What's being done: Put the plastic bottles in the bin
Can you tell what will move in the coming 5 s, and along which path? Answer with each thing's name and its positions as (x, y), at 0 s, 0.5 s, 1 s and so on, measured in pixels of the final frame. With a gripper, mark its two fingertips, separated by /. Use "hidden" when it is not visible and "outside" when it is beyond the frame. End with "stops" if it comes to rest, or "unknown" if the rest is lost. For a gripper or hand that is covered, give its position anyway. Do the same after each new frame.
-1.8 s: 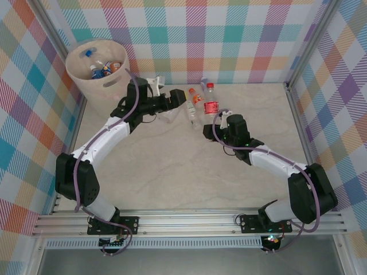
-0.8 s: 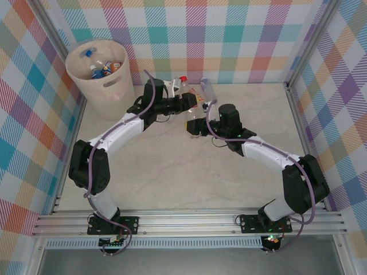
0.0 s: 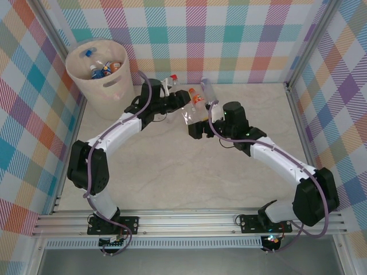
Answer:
cola bottle with red cap and label: (184, 101) (151, 87) (119, 70) (88, 54) (84, 59) (92, 68) stops
robot's left gripper: (183, 101)/(190, 97) (149, 86)/(157, 80) (113, 53)/(121, 45) (77, 40)/(86, 29) (73, 60)/(85, 48) (72, 69)/(88, 53) (82, 66)/(98, 50) (111, 60)/(130, 49) (148, 70)/(169, 72) (160, 99)/(177, 104) (162, 103)/(178, 109)
robot's right gripper: (188, 127)/(203, 121) (200, 119)/(220, 116) (202, 120)/(222, 118) (202, 121)/(222, 120) (202, 121)/(222, 120) (202, 121)/(222, 120) (202, 121)/(222, 121) (204, 121)/(224, 121) (208, 120)/(228, 120) (210, 120)/(231, 120) (212, 119)/(233, 120)

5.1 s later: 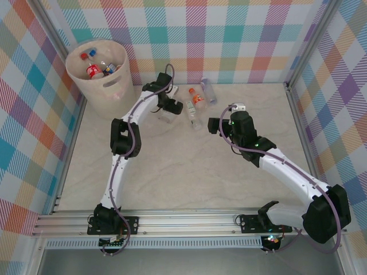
wide clear bottle with white label: (170, 109) (168, 108) (165, 108) (162, 100) (157, 76) (147, 61) (129, 61) (112, 60) (103, 61) (109, 65) (110, 65)
robot's left gripper: (162, 104)/(178, 110) (164, 109)/(176, 115) (161, 112)/(174, 117) (158, 102)/(172, 106) (155, 84)/(170, 87) (131, 57)/(149, 57) (89, 51)/(108, 44) (82, 55)/(98, 47) (83, 63)/(101, 52) (89, 60)/(107, 48) (99, 60)/(116, 47)
robot's right gripper: (213, 120)/(233, 120) (213, 121)/(233, 121) (208, 124)/(228, 123) (194, 130)/(210, 123) (187, 130)/(203, 121) (185, 131)/(201, 121) (185, 131)/(201, 121) (186, 131)/(202, 121) (186, 130)/(202, 121) (186, 131)/(202, 121) (192, 124)/(211, 117)

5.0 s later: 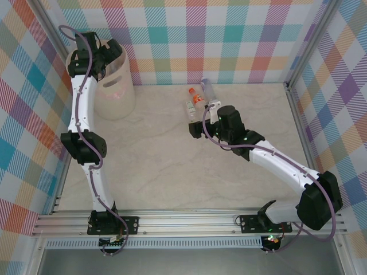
slim clear bottle with green and white label: (192, 113) (192, 113) (192, 113) (192, 113) (191, 114) (181, 117) (178, 113) (162, 103) (147, 93) (128, 74) (106, 58)
robot's left gripper: (99, 60)/(116, 48) (132, 68)/(151, 59) (157, 93)/(176, 86) (176, 116)/(194, 112) (179, 113)/(195, 111) (175, 118)/(187, 118) (172, 113)/(183, 113) (160, 104)/(171, 102) (143, 91)/(153, 87) (121, 69)/(132, 64) (95, 56)/(107, 49)
robot's right gripper: (191, 124)/(210, 117) (199, 126)/(219, 123) (202, 126)/(222, 127) (206, 125)/(226, 127) (207, 126)/(227, 128) (207, 127)/(227, 129) (195, 128)/(214, 125) (184, 134)/(200, 126) (170, 138)/(185, 129) stops

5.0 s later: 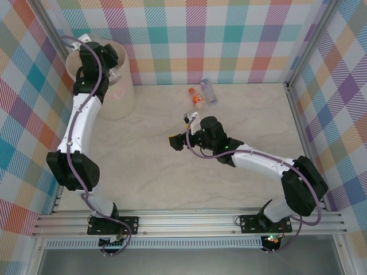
slim clear bottle with green and white label: (106, 58) (81, 60) (82, 63) (82, 67) stops
small bottle with orange cap and label: (197, 100) (197, 100) (197, 100) (197, 100) (197, 100) (197, 100) (197, 100) (197, 100) (197, 108) (197, 115) (196, 119)
robot's left gripper: (95, 56)/(106, 49) (68, 55)/(80, 46) (62, 64)/(80, 50) (76, 64)/(93, 52) (112, 66)/(131, 57) (140, 102)/(154, 91) (139, 115)/(153, 104) (139, 118)/(154, 107) (145, 120)/(158, 109) (172, 121)/(181, 110) (188, 116)/(197, 108)
robot's right gripper: (170, 137)/(185, 127) (172, 135)/(188, 126) (173, 135)/(190, 126) (179, 132)/(197, 124) (200, 123)/(219, 121) (198, 112)/(216, 112) (191, 101)/(206, 100) (193, 105)/(204, 104) (197, 117)/(206, 116) (201, 130)/(209, 130) (194, 127)/(201, 126)

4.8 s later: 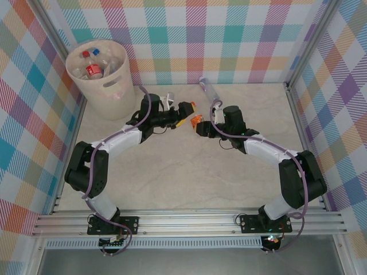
small bottle with orange cap and label: (197, 120) (193, 119) (189, 118) (184, 118) (166, 106) (140, 74) (109, 55) (95, 56) (90, 63) (89, 66) (89, 66)
robot's left gripper: (186, 118)/(195, 110) (187, 117)/(197, 108) (188, 117)/(196, 111) (184, 117)/(190, 111) (164, 103)/(171, 98) (136, 69)/(145, 63) (95, 47)/(105, 40) (85, 51)/(96, 45) (78, 59)/(96, 46) (83, 64)/(101, 51) (107, 64)/(125, 53)
robot's right gripper: (196, 127)/(203, 127) (194, 126)/(200, 126) (189, 127)/(195, 126) (187, 130)/(198, 126) (204, 117)/(222, 112) (212, 114)/(233, 112) (212, 117)/(233, 114) (211, 116)/(232, 115) (212, 117)/(233, 116) stops

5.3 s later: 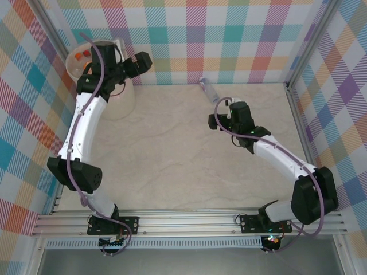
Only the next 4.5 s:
clear bottle with purple label: (209, 91) (209, 91) (209, 91) (209, 91) (209, 91) (210, 94) (210, 99) (207, 104) (192, 110) (187, 110)
robot's left gripper: (128, 68)/(146, 59) (138, 98)/(154, 88) (135, 114)/(150, 103) (133, 113)/(149, 103) (135, 117)/(151, 106) (138, 117)/(154, 107) (143, 116)/(158, 106) (165, 113)/(178, 104) (182, 108)/(194, 101) (184, 106)/(192, 101)
robot's right gripper: (213, 117)/(233, 116) (211, 111)/(229, 109) (209, 104)/(226, 99) (205, 101)/(221, 95) (206, 102)/(217, 98) (208, 104)/(216, 101) (211, 109)/(219, 107) (204, 120)/(212, 119) (189, 126)/(195, 124) (184, 126)/(190, 124)

